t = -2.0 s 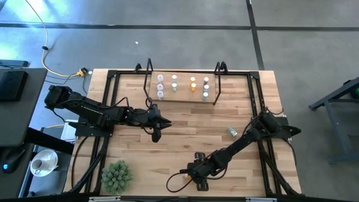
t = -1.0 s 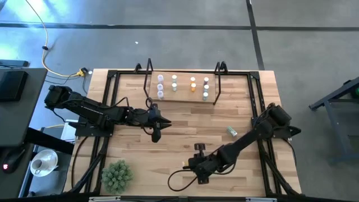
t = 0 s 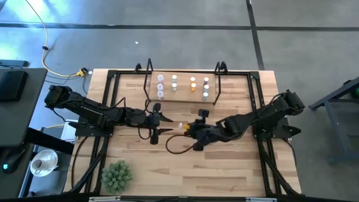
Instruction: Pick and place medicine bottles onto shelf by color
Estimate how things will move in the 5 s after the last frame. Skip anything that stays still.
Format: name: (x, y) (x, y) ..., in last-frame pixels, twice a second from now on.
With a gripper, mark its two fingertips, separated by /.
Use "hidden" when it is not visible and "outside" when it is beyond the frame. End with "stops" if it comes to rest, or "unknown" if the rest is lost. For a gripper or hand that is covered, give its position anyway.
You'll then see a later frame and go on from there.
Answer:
orange medicine bottle: (185, 126) (181, 127) (179, 126) (178, 126) (178, 125) (179, 121) (181, 108) (184, 88) hidden hidden hidden
robot's left gripper: (174, 122)/(173, 129) (175, 123)/(174, 130) (176, 122)/(175, 129) (176, 122)/(175, 129) (176, 123)/(175, 128) (176, 123)/(176, 127) (178, 101)/(179, 106) (183, 84)/(184, 88) (190, 89)/(191, 93) (190, 94)/(191, 97) (192, 95)/(193, 98)
robot's right gripper: (188, 128)/(188, 125) (183, 130)/(183, 126) (182, 130)/(182, 126) (180, 130)/(181, 126) (180, 130)/(181, 126) (182, 129)/(183, 121) (195, 108)/(197, 100) (201, 102)/(204, 95) stops

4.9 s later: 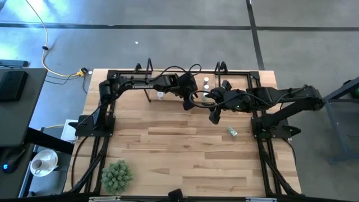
robot's left gripper: (192, 95)/(193, 98) (192, 94)/(193, 97) (191, 92)/(192, 96) (191, 92)/(193, 96) (191, 92)/(193, 96) (192, 91)/(193, 96) (187, 89)/(188, 94) (183, 93)/(185, 96) (186, 94)/(188, 97) (187, 94)/(189, 97) (183, 96)/(184, 98)

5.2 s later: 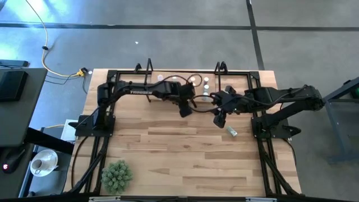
pale green medicine bottle: (232, 131) (232, 131) hidden hidden hidden hidden hidden hidden hidden (213, 136) (206, 133)
robot's left gripper: (185, 100)/(186, 103) (184, 111)/(185, 115) (179, 115)/(180, 118) (176, 123)/(176, 126) (176, 127)/(176, 130) stops
robot's right gripper: (208, 110)/(211, 103) (216, 120)/(219, 113) (222, 128)/(225, 122) (229, 134)/(233, 129) (232, 137)/(236, 132) (232, 134)/(235, 129) (232, 134)/(237, 128) (232, 136)/(237, 130) (230, 136)/(232, 134) (213, 143)/(214, 140) (205, 137)/(205, 133)

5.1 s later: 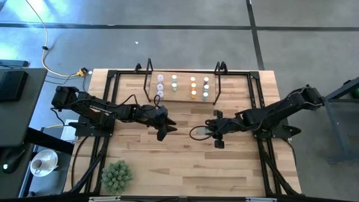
pale green medicine bottle: (205, 131) (199, 129) (193, 128) (187, 131) (185, 132) (185, 131) (185, 128) (185, 126) (185, 122) (185, 115) (186, 108)
robot's left gripper: (176, 125)/(177, 130) (176, 126)/(177, 130) (176, 129)/(176, 133) (178, 128)/(178, 133) (179, 128)/(179, 132) (183, 129)/(183, 134) (184, 129)/(185, 133) (185, 129)/(185, 132) (185, 120)/(185, 123) (185, 117)/(186, 119) (185, 109)/(185, 111)
robot's right gripper: (205, 134)/(205, 131) (202, 126)/(202, 122) (196, 127)/(195, 125) (190, 127)/(188, 126) (188, 127)/(186, 126) (187, 124)/(185, 123) (187, 123)/(185, 123) (186, 126)/(184, 124) (186, 124)/(185, 120) (187, 120)/(185, 117) (188, 112)/(188, 108)

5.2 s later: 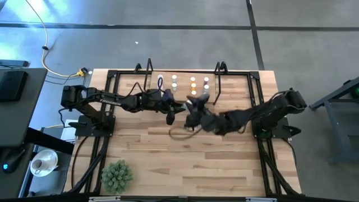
pale green medicine bottle: (186, 105) (187, 105) (185, 105) (177, 108) (173, 108) (173, 108) (173, 107) (173, 107) (175, 103) (180, 85) (182, 76)
robot's left gripper: (185, 106)/(185, 109) (185, 105)/(185, 108) (184, 107)/(185, 110) (176, 108)/(177, 111) (173, 110)/(173, 113) (173, 109)/(173, 113) (173, 109)/(173, 113) (173, 108)/(173, 113) (172, 106)/(172, 113) (169, 106)/(168, 114) (166, 110)/(165, 118)
robot's right gripper: (186, 103)/(188, 97) (183, 92)/(186, 84) (184, 98)/(185, 91) (179, 103)/(180, 97) (171, 107)/(172, 99) (173, 108)/(174, 101) (172, 109)/(173, 102) (173, 108)/(173, 104) (174, 106)/(174, 102) (180, 84)/(181, 80) (180, 77)/(183, 74)

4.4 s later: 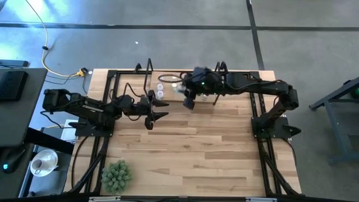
pale green medicine bottle: (179, 88) (183, 73) (176, 90) (174, 97) stops
robot's left gripper: (169, 105)/(169, 113) (166, 109)/(165, 118) (166, 110)/(165, 118) (166, 110)/(165, 119) (166, 110)/(165, 119) (164, 110)/(163, 118) stops
robot's right gripper: (179, 92)/(180, 88) (181, 73)/(183, 70) (176, 93)/(177, 90) (173, 98)/(174, 95) (173, 94)/(174, 91) stops

